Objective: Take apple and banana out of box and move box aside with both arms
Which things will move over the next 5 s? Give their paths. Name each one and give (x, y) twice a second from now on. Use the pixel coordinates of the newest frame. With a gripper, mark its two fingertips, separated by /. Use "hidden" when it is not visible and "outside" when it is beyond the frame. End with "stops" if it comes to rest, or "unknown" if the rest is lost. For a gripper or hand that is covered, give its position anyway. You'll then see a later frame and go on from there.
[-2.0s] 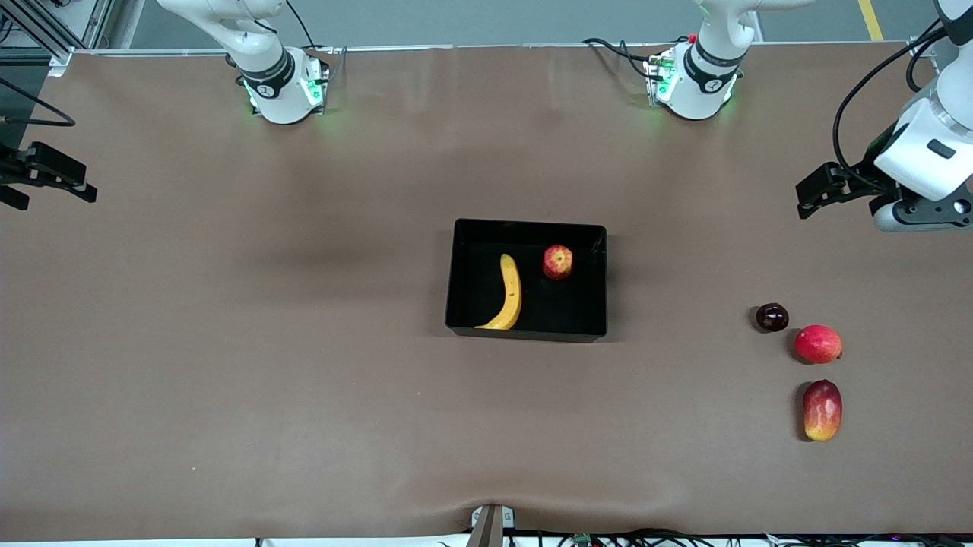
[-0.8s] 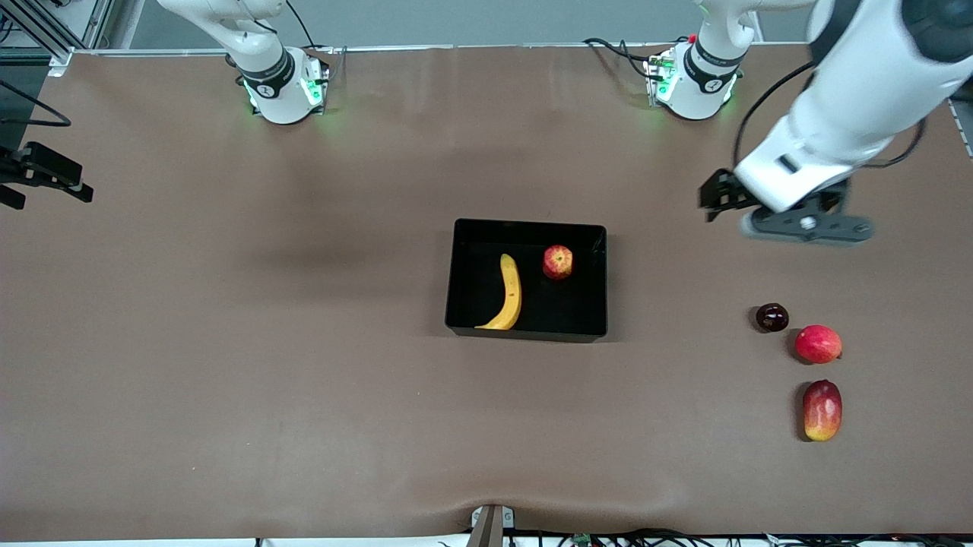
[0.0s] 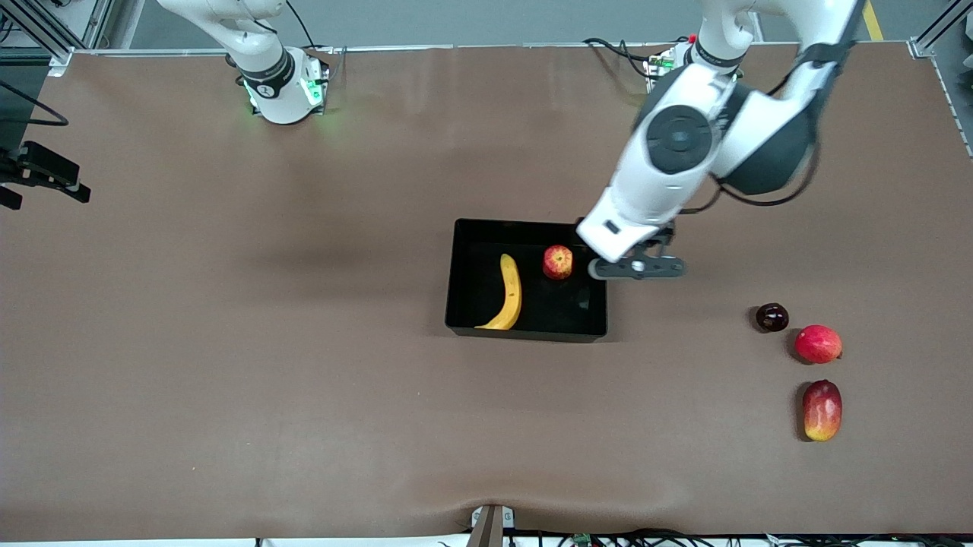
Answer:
red apple: (558, 261) (558, 261) hidden hidden (560, 264) (562, 264) (593, 282) (690, 332) (725, 349) stops
robot's left gripper: (586, 248)/(637, 247) (546, 256)/(590, 252) (533, 263)/(573, 259) (530, 259)/(570, 256) (535, 257)/(572, 254) (538, 256)/(565, 255) (568, 276)/(600, 273) (698, 323)/(733, 325) (715, 339)/(745, 339) (707, 342)/(734, 343) (710, 350)/(754, 353)

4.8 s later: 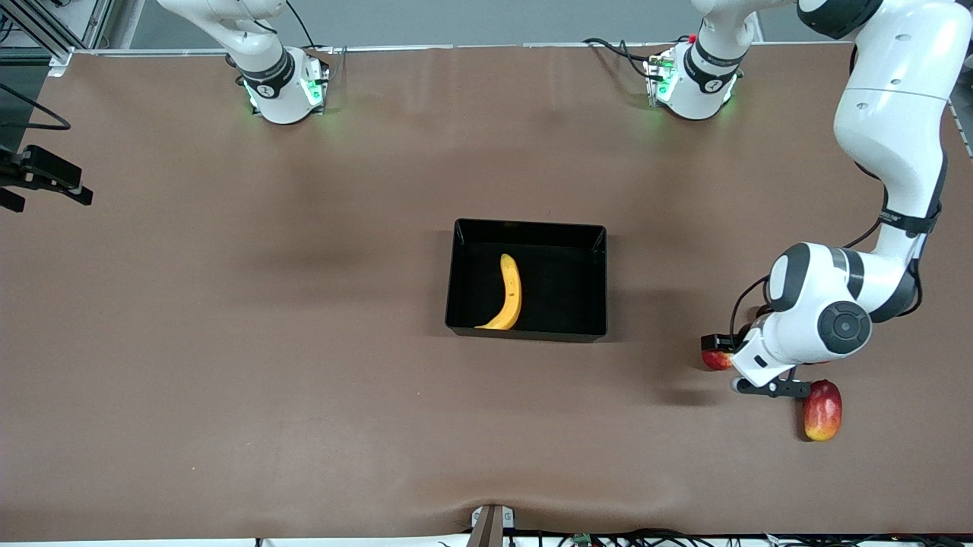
yellow banana: (506, 295) (506, 295) (506, 295) (506, 295) (506, 295) (498, 298) (490, 302) (485, 307) (515, 323) (613, 365) (712, 394)
robot's left gripper: (708, 347)/(747, 348) (692, 337)/(740, 343) (604, 306)/(651, 310) (526, 287)/(570, 292) (490, 289)/(530, 296) (486, 285)/(518, 292) (491, 289)/(506, 292) (488, 293)/(503, 296) (512, 300)/(529, 304) (620, 348)/(639, 353) (729, 375)/(748, 383)
robot's right gripper: (25, 206)/(88, 199) (25, 206)/(88, 199) (25, 206)/(88, 199) (22, 205)/(86, 200) (26, 208)/(89, 202) (39, 218)/(99, 212) (53, 233)/(111, 228) (60, 243)/(113, 240) (160, 245)/(205, 243) (294, 274)/(340, 274) (398, 285)/(442, 283)

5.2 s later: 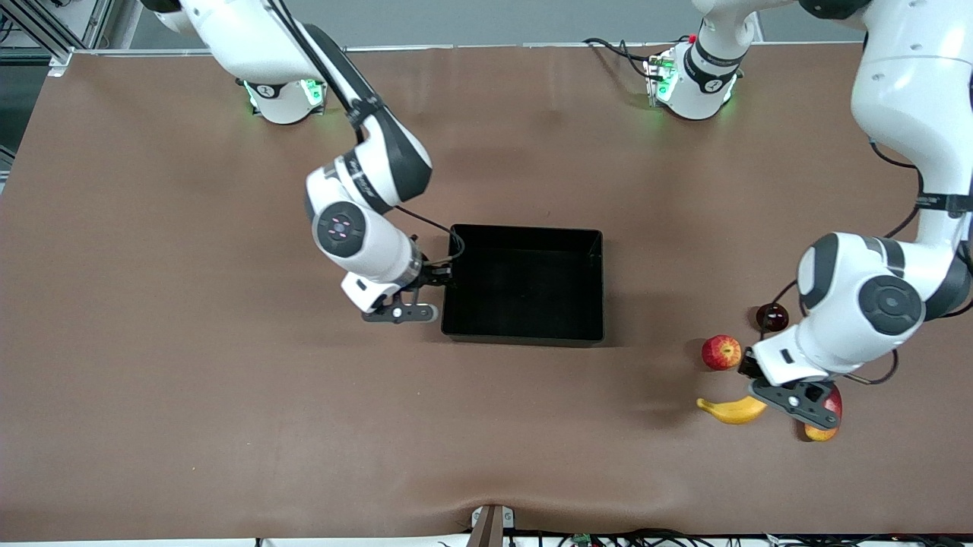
black box: (523, 286) (522, 284) (522, 283) (496, 293) (415, 317) (290, 318) (209, 305) (211, 299) (217, 293) stops
robot's left gripper: (752, 384)/(770, 393) (765, 405)/(783, 413) (760, 406)/(777, 413) (755, 400)/(794, 415) (768, 394)/(816, 412) (788, 372)/(841, 380) (778, 336)/(835, 330) (815, 294)/(879, 284) (810, 245)/(877, 235) (810, 208)/(875, 200) (803, 214)/(867, 206)
robot's right gripper: (411, 286)/(453, 284) (434, 280)/(453, 279) (443, 281)/(446, 281) (422, 291)/(424, 291) (335, 296)/(338, 297) (210, 302)/(213, 302) (132, 290)/(135, 291) (144, 284)/(146, 284) (132, 286)/(150, 286) (81, 317)/(125, 312) (24, 341)/(85, 326)

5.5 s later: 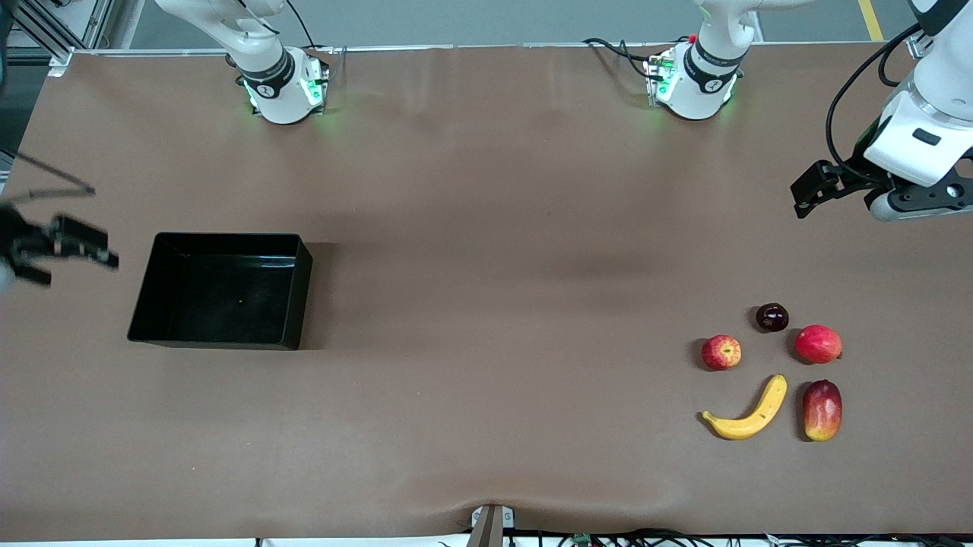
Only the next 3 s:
robot's right gripper: (51, 279)/(114, 263) (69, 198)/(129, 184) (52, 183)/(112, 181) (24, 185)/(89, 186) stops

